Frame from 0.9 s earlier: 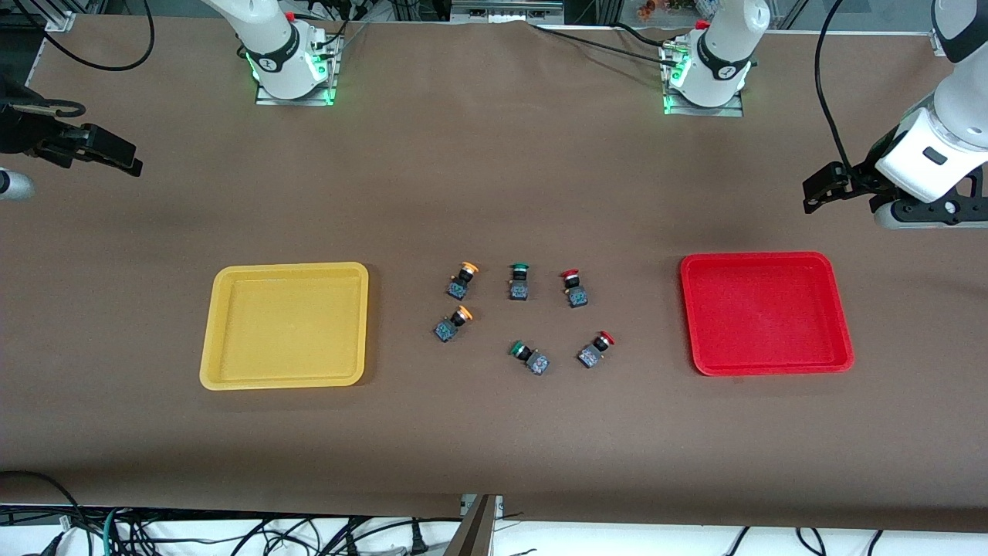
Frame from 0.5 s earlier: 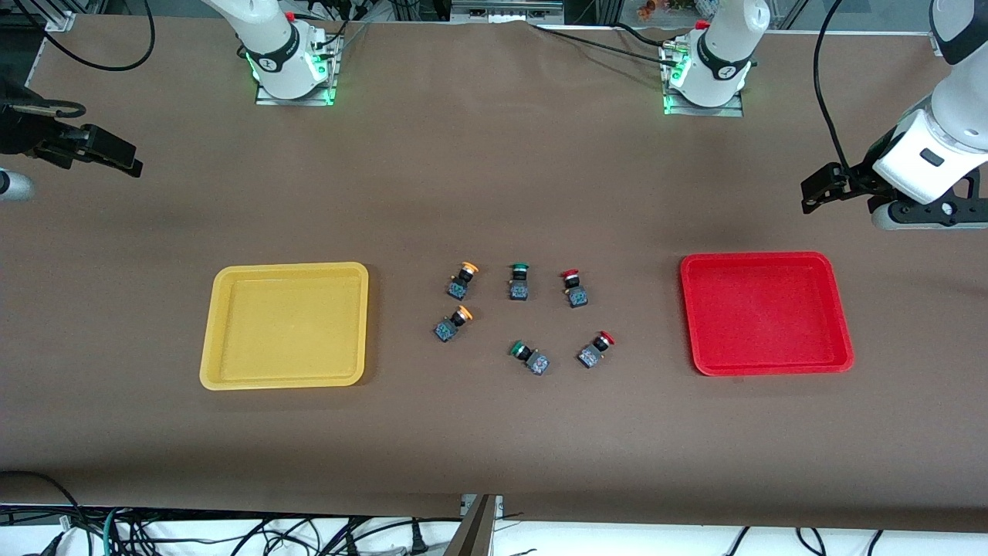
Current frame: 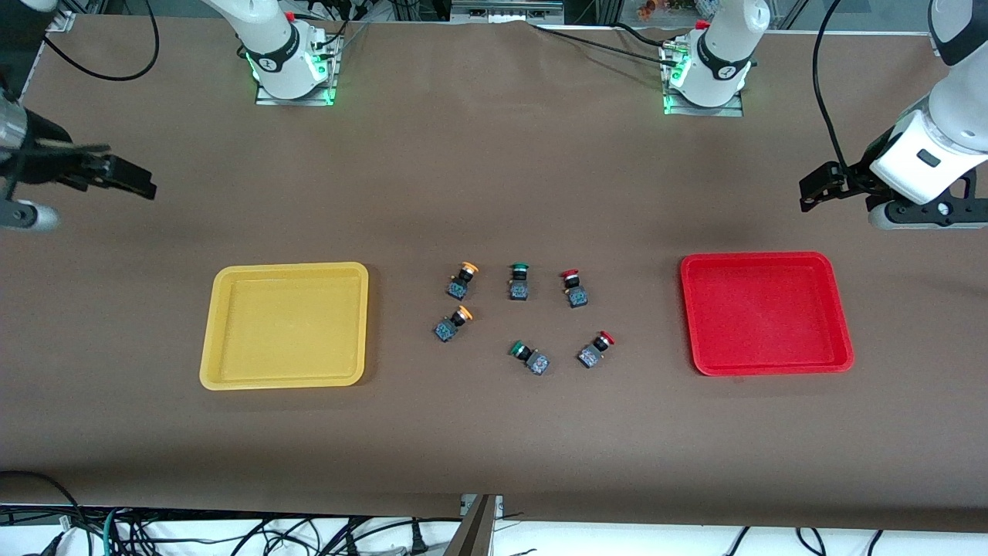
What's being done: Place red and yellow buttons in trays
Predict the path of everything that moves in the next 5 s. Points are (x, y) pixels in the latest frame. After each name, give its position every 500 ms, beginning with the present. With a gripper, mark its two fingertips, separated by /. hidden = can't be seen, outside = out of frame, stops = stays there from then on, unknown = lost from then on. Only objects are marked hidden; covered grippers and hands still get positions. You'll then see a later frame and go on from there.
yellow-capped push button: (462, 280) (462, 280) (462, 280) (462, 280) (462, 280) hidden (412, 282) (271, 316) (268, 321) (264, 326) (262, 329)
red-capped push button: (574, 289) (574, 289) hidden hidden hidden hidden hidden hidden hidden hidden (739, 309)
robot's left gripper: (804, 206)/(865, 205) (715, 211)/(768, 218) (624, 277)/(670, 284) (569, 297)/(609, 296) (552, 288)/(589, 284) (567, 292)/(585, 291) (652, 288)/(672, 292) (735, 295)/(754, 306) (686, 302)/(722, 331) (576, 322)/(613, 345) (575, 347)/(611, 369)
robot's right gripper: (88, 183)/(151, 192) (159, 247)/(216, 256) (310, 280)/(353, 300) (387, 289)/(423, 311) (436, 272)/(469, 292) (447, 276)/(463, 286) (393, 280)/(412, 287) (249, 315)/(268, 321) (239, 321)/(262, 329) (320, 316)/(357, 336) (392, 321)/(423, 347)

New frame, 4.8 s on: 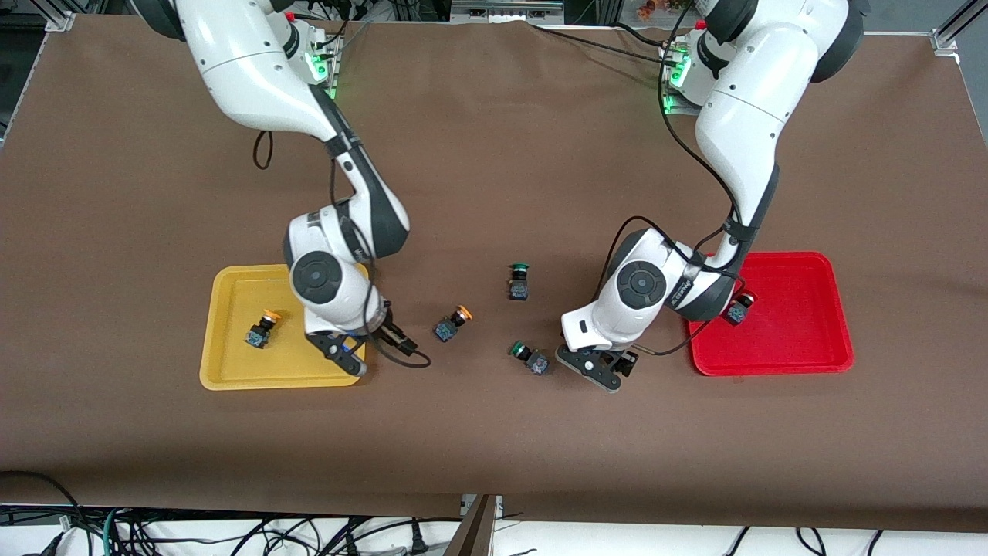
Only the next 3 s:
yellow-capped push button: (452, 323) (452, 323) (430, 322) (379, 319) (329, 317) (320, 317) (320, 317)
robot's left gripper: (573, 346)/(609, 368) (576, 343)/(606, 363) (611, 344)/(628, 355) (712, 312)/(729, 326) (780, 317)/(793, 332) (776, 304)/(805, 340) (842, 236)/(898, 259)
robot's right gripper: (370, 320)/(402, 344) (421, 318)/(451, 342) (432, 324)/(448, 336) (346, 329)/(364, 336) (303, 321)/(321, 325) (256, 321)/(296, 329) (173, 272)/(228, 279)

